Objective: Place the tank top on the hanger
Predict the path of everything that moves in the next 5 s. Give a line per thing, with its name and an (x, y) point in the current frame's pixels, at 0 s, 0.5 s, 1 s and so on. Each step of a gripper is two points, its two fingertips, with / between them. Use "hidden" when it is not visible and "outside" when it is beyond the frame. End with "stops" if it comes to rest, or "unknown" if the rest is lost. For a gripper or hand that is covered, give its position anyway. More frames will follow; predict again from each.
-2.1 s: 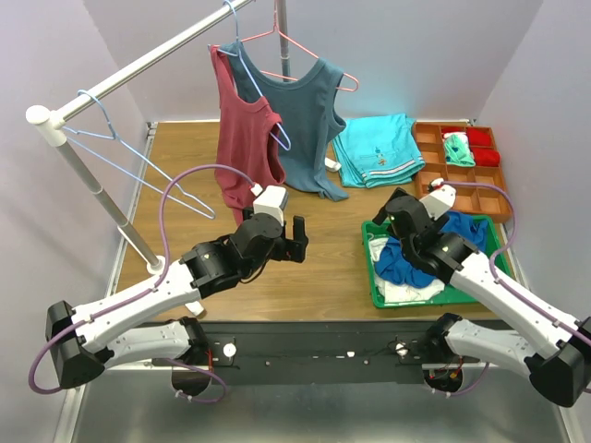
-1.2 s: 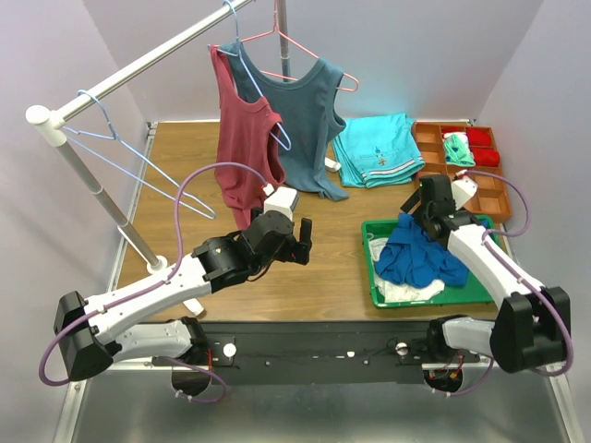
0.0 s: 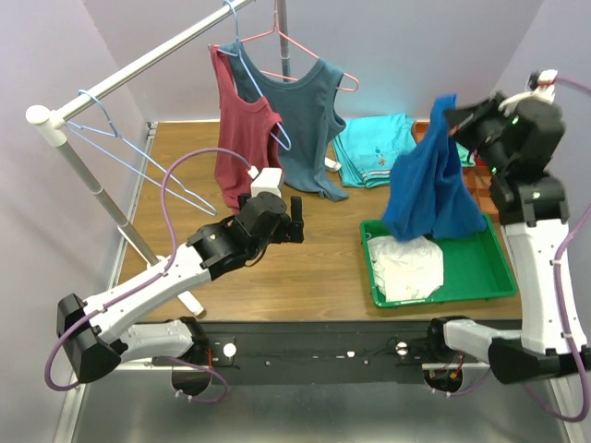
blue tank top: (432, 183) (360, 137) (317, 238) (320, 247) (320, 247) (320, 219) (316, 186) (307, 229) (308, 247) (308, 256) (308, 256)
robot's left gripper: (269, 220)/(301, 223) (261, 211)/(293, 210) (255, 216)/(287, 214) (293, 232)/(316, 234) (324, 232)/(331, 234) (306, 213)/(306, 213) (254, 126)/(254, 126) (273, 190)/(273, 190) (273, 238)/(297, 245) (272, 193)/(296, 204) (124, 159)/(157, 146)
robot's right gripper: (446, 112)/(446, 112) (399, 48)/(399, 48) (351, 244)/(351, 244) (361, 276)/(361, 276) (362, 271)/(362, 271) (364, 225)/(364, 225) (369, 84)/(369, 84) (358, 173)/(358, 173) (357, 213)/(377, 220) (355, 211)/(377, 218) (351, 212)/(373, 219)

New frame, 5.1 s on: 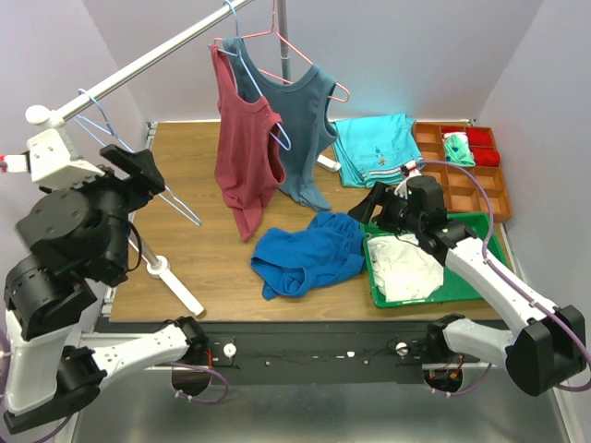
light blue wire hanger: (132, 161) (134, 160) (138, 153) (145, 141) (175, 140) (220, 183) (244, 219) (251, 231) (255, 229) (250, 223) (251, 222)
robot's left gripper: (114, 166)/(149, 150) (134, 167)/(167, 157) (147, 162)/(159, 158) (154, 145)/(154, 145) (178, 144)/(178, 144) (215, 193)/(215, 193) (235, 231)/(235, 231) (243, 244)/(243, 244) (245, 241)/(245, 241) (241, 233)/(241, 233) (243, 233)/(243, 233)
robot's right gripper: (350, 212)/(371, 219) (346, 215)/(366, 221) (345, 214)/(366, 220) (345, 215)/(366, 220) (345, 215)/(366, 220) (345, 220)/(364, 224) (343, 224)/(362, 225) (332, 235)/(352, 233) (325, 237)/(327, 237) (297, 266)/(301, 265) (316, 257)/(334, 254)

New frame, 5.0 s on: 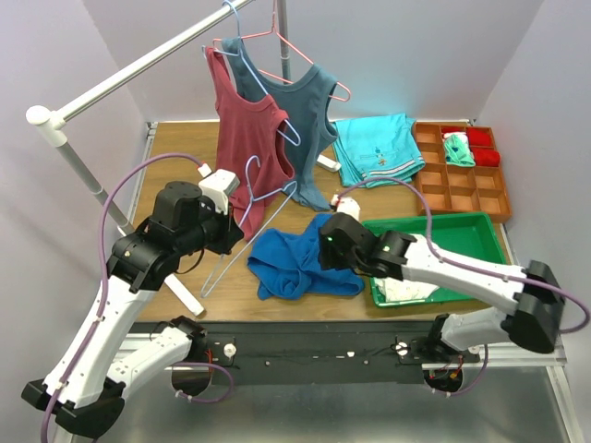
light blue wire hanger: (251, 221) (262, 234) (272, 248) (277, 260) (283, 266) (293, 263) (307, 255) (324, 248) (334, 246) stops
robot's left gripper: (243, 233)/(243, 233) (255, 242)/(255, 242) (263, 260)/(263, 260) (263, 272)/(263, 272) (269, 277)/(269, 277) (273, 277)/(273, 277) (291, 266)/(291, 266) (319, 258)/(319, 258) (329, 256)/(329, 256) stops
robot's right gripper: (319, 258)/(337, 255) (344, 291)/(360, 290) (356, 285)/(356, 285) (358, 250)/(358, 250) (358, 245)/(358, 245) (356, 246)/(356, 246) (344, 238)/(344, 238) (346, 228)/(346, 228) (347, 233)/(360, 230) (331, 227)/(345, 223) (328, 219)/(342, 215)

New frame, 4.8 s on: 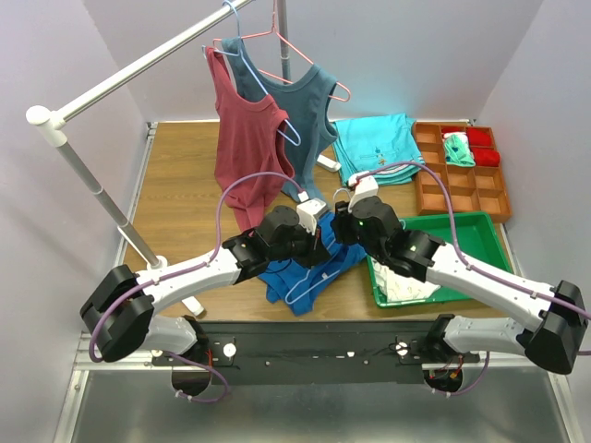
robot's left gripper: (330, 255)/(330, 255) (329, 256)/(329, 256) (329, 255)/(330, 256) (296, 238)/(311, 242) (273, 281)/(280, 281) (283, 302)/(289, 302) (293, 303)/(301, 304) (298, 294)/(298, 294) (279, 275)/(279, 275) (268, 276)/(268, 276) (267, 260)/(267, 260)
robot's right gripper: (332, 222)/(344, 218) (328, 218)/(340, 214) (340, 216)/(340, 216) (345, 213)/(345, 213) (348, 214)/(348, 214) (348, 215)/(348, 215) (347, 214)/(347, 214) (350, 213)/(350, 213) (355, 212)/(355, 212) (364, 210)/(364, 210) (364, 210)/(364, 210)

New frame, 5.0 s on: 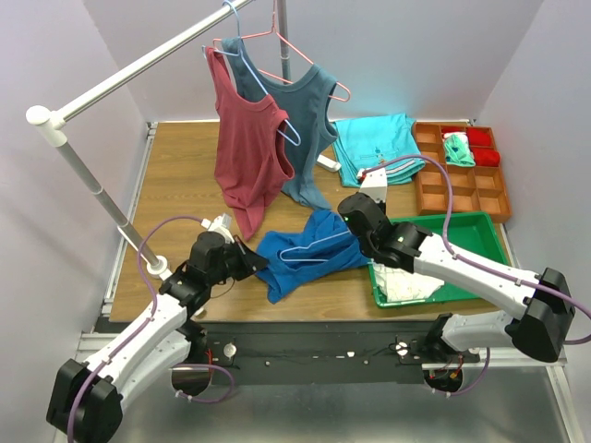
blue tank top: (309, 254) (307, 251) (304, 246) (303, 245) (311, 212) (314, 204) (306, 240) stops
light blue wire hanger: (344, 242) (336, 231) (326, 210) (312, 202) (311, 146) (308, 148) (294, 204) (291, 208) stops
robot's left gripper: (267, 260)/(267, 260) (274, 240)/(274, 240) (275, 213)/(275, 213) (265, 203)/(278, 203) (225, 152)/(251, 162) (221, 146)/(251, 160) (249, 190)/(270, 207) (267, 205)/(282, 217) (269, 207)/(281, 217) (275, 203)/(284, 211) (278, 211)/(285, 216)
robot's right gripper: (364, 210)/(364, 210) (353, 193)/(353, 193) (339, 174)/(339, 174) (319, 163)/(319, 163) (319, 91)/(319, 91) (313, 97)/(313, 97) (289, 160)/(289, 160) (287, 162)/(287, 162) stops

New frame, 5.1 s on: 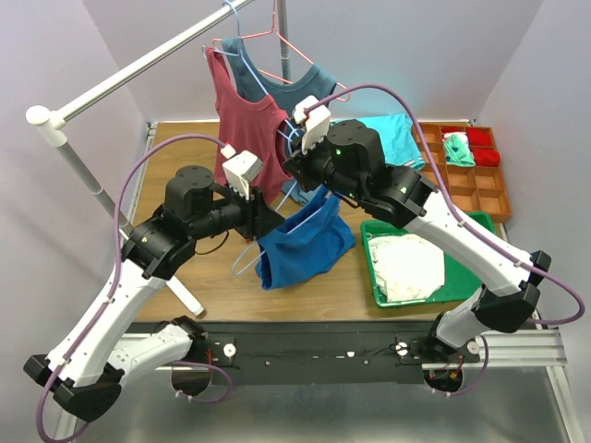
blue tank top: (306, 243) (304, 244) (301, 247) (278, 252) (237, 248) (232, 230) (224, 205) (213, 192) stops
light blue wire hanger: (288, 209) (283, 212) (274, 218) (241, 224) (194, 208) (187, 178) (181, 141) (167, 118) (167, 116) (177, 127) (174, 128)
robot's left gripper: (277, 213)/(284, 218) (278, 217)/(278, 217) (268, 228)/(268, 228) (235, 242)/(235, 242) (184, 231)/(184, 231) (185, 196)/(185, 196) (187, 155)/(187, 155) (171, 133)/(171, 133) (171, 135)/(171, 135) (182, 147)/(182, 147) (172, 150)/(189, 147)
robot's right gripper: (285, 163)/(285, 163) (281, 165)/(286, 161) (271, 179)/(301, 157) (293, 170)/(326, 152) (302, 162)/(338, 147) (304, 159)/(341, 145) (304, 163)/(340, 149) (307, 170)/(343, 156) (304, 172)/(339, 158) (302, 177)/(337, 164) (302, 180)/(336, 167)

